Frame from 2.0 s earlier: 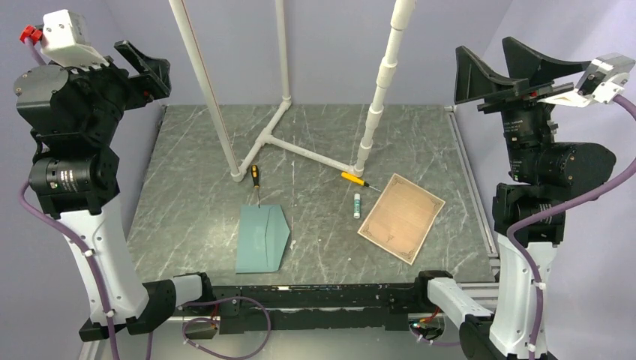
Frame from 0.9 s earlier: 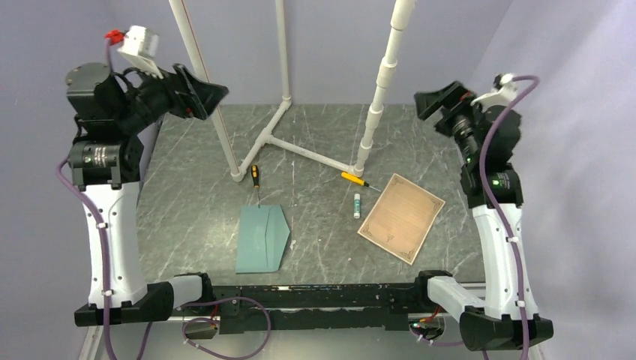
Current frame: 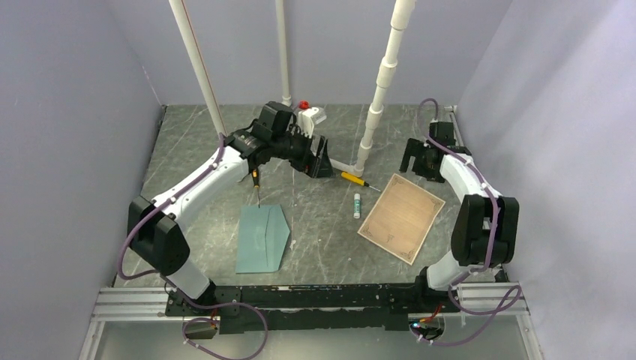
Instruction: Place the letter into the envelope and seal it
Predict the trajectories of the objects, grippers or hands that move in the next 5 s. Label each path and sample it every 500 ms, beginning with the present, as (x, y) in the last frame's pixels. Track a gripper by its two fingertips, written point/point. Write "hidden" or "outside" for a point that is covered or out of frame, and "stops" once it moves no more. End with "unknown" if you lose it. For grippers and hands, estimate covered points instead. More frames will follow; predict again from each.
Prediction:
tan paper letter: (401, 219) (401, 219) (401, 204) (386, 187) (363, 187) (349, 182) (350, 175) (338, 165) (338, 173) (331, 183) (330, 185)
green and white glue stick: (357, 206) (357, 206) (356, 206) (355, 206) hidden hidden (328, 207) (323, 206) (317, 207) (310, 207) (302, 207)
robot's left gripper: (318, 165)/(335, 175) (324, 161)/(339, 172) (323, 159)/(338, 171) (314, 140)/(334, 152) (318, 124)/(335, 142) (333, 145)/(336, 168) (330, 165)/(330, 168) (330, 151)/(330, 151) (325, 155)/(325, 155) (327, 164)/(327, 164) (327, 168)/(327, 168)
robot's right gripper: (403, 171)/(427, 179) (397, 190)/(413, 186) (414, 177)/(414, 177) (401, 173)/(401, 173) (390, 165)/(390, 165) (376, 164)/(376, 164) (377, 160)/(377, 160) (370, 178)/(376, 152) (377, 139)/(392, 117) (348, 163)/(352, 144) (345, 178)/(346, 164)

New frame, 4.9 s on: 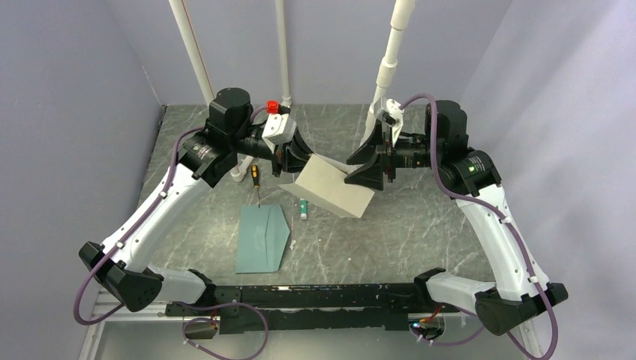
tan paper letter: (330, 186) (333, 174) (341, 166) (341, 165) (338, 174) (339, 182) (341, 184) (340, 177) (337, 150) (323, 102) (315, 95)
robot's left gripper: (327, 168)/(327, 168) (326, 167)/(326, 167) (309, 142)/(310, 172) (299, 135)/(302, 172) (322, 154)/(321, 174) (321, 171)/(321, 171) (321, 172)/(321, 172) (322, 170)/(321, 172) (287, 105)/(311, 128) (274, 86)/(297, 94) (298, 101)/(304, 102)
robot's right gripper: (345, 178)/(347, 162) (343, 178)/(343, 175) (348, 174)/(348, 174) (352, 167)/(352, 167) (346, 179)/(346, 178) (346, 182)/(346, 179) (334, 179)/(335, 169) (332, 177)/(332, 177) (335, 143)/(335, 142) (323, 94)/(323, 94) (316, 88)/(316, 88)

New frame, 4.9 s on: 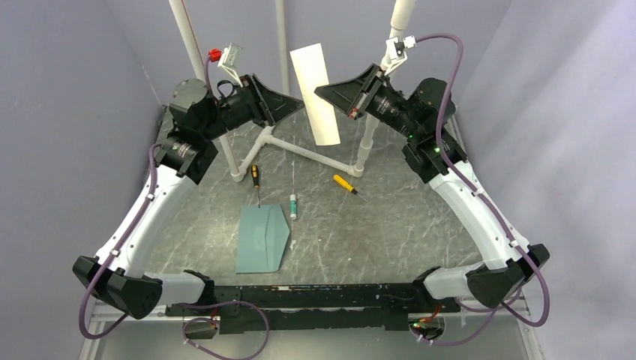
tan paper letter: (315, 94) (312, 97) (308, 99) (305, 102) (306, 105) (306, 107) (307, 113) (308, 127) (307, 124) (309, 137) (310, 145)
robot's left gripper: (297, 102)/(303, 102) (290, 98)/(299, 101) (297, 100)/(302, 104) (300, 100)/(302, 102) (301, 105)/(301, 105) (305, 108)/(305, 108) (303, 104)/(305, 107) (301, 103)/(301, 103) (301, 101)/(301, 101) (306, 113)/(306, 113) (302, 111)/(304, 117)
robot's right gripper: (316, 88)/(316, 88) (314, 90)/(314, 90) (310, 89)/(310, 89) (306, 93)/(306, 93) (309, 101)/(314, 98) (309, 124)/(315, 113) (304, 136)/(304, 135) (307, 156)/(307, 154) (311, 170)/(310, 166) (311, 148)/(311, 141) (307, 134)/(307, 134)

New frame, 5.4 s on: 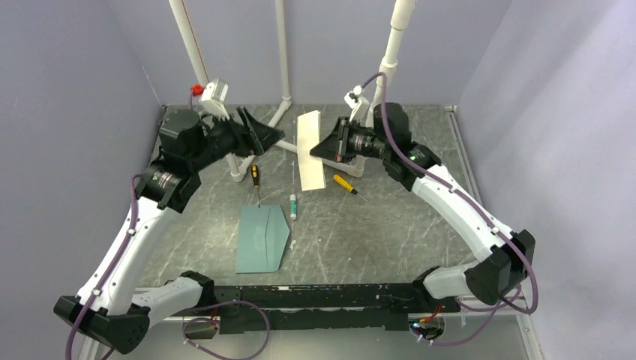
tan paper letter: (311, 150) (283, 203) (281, 223) (287, 232) (292, 233) (296, 231) (296, 230) (293, 235) (294, 238) stops
teal envelope: (261, 239) (261, 239) (262, 240) (264, 241) (273, 240) (278, 238) (279, 238) (280, 239) (283, 240) stops
green and white glue stick: (293, 207) (293, 207) (293, 207) (294, 206) (299, 205) (302, 205) (302, 205) (303, 205) (305, 204) (308, 204) hidden
robot's left gripper: (266, 132)/(283, 132) (237, 233)/(261, 219) (232, 252)/(254, 240) (239, 252)/(256, 243) (253, 248)/(263, 243) (253, 250)/(266, 243) (255, 249)/(265, 244) stops
robot's right gripper: (310, 152)/(310, 152) (277, 206)/(277, 206) (285, 224)/(285, 224) (290, 232)/(291, 232) (296, 232)/(296, 232) (299, 231)/(299, 231) (299, 230)/(300, 230) (295, 235)/(295, 235) (296, 238)/(296, 238) stops

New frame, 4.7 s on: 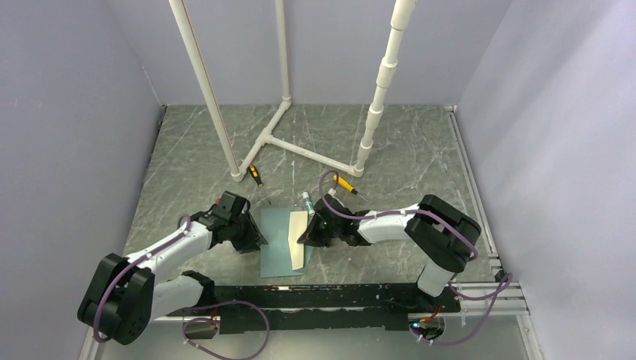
robot's right gripper: (299, 241)/(299, 241) (304, 240)/(304, 240) (298, 243)/(298, 243) (295, 245)/(295, 245) (292, 239)/(292, 239) (293, 233)/(300, 236) (300, 236)/(301, 236) (293, 239)/(293, 239) (296, 234)/(302, 235) (291, 234)/(294, 234) (292, 227)/(301, 228)

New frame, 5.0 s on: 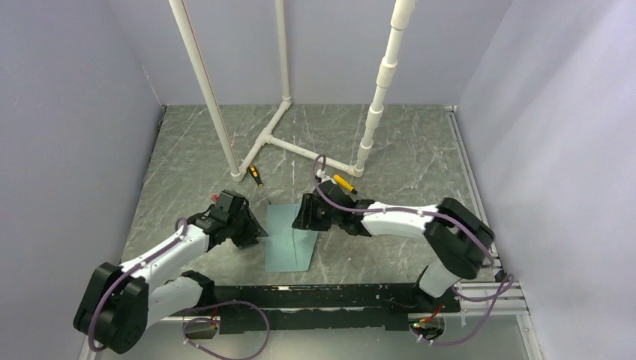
green and white glue stick: hidden hidden (322, 199) (325, 196) (321, 187) (307, 177) (305, 173) (306, 171) (309, 177) (310, 188) (312, 198)
robot's left gripper: (257, 241)/(266, 234) (235, 214)/(258, 203) (236, 218)/(260, 209) (242, 217)/(266, 210) (263, 205)/(283, 204) (299, 183)/(307, 187) (310, 185)/(312, 187) (308, 184)/(310, 185) (309, 187)/(310, 190) (307, 192)/(307, 195) (311, 207)/(310, 211)
robot's right gripper: (293, 225)/(304, 225) (319, 202)/(341, 197) (313, 197)/(329, 191) (321, 192)/(325, 190) (312, 165)/(317, 163) (301, 167)/(303, 166) (301, 164)/(303, 163) (297, 160)/(312, 157) (314, 169)/(326, 167) (311, 175)/(312, 174) (315, 193)/(316, 189)

